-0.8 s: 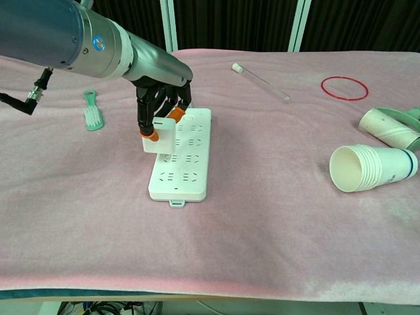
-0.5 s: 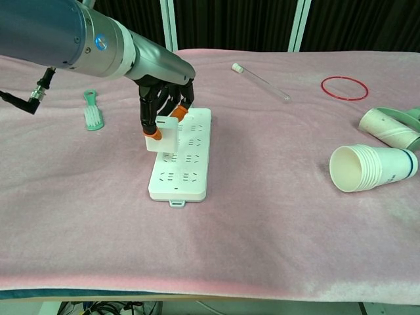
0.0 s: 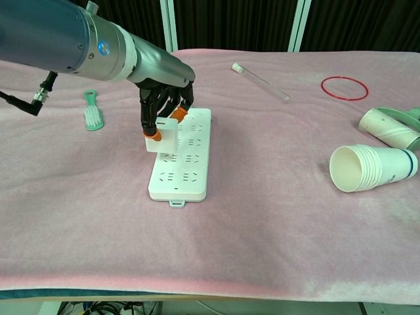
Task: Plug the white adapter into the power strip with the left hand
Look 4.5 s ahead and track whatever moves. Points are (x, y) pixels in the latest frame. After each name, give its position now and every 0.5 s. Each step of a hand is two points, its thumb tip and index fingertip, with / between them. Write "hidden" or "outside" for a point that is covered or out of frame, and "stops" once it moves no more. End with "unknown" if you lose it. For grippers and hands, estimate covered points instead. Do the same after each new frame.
white adapter: (161, 136) (163, 140) (165, 142) (166, 145) stops
left robot hand: (158, 138)/(173, 121) (159, 144)/(175, 126) (161, 146)/(177, 128) (163, 149)/(178, 131) (165, 153)/(179, 136) (165, 157)/(179, 140) (165, 158)/(180, 142) (161, 150)/(185, 128) (119, 112)/(160, 73) (64, 72)/(108, 23)

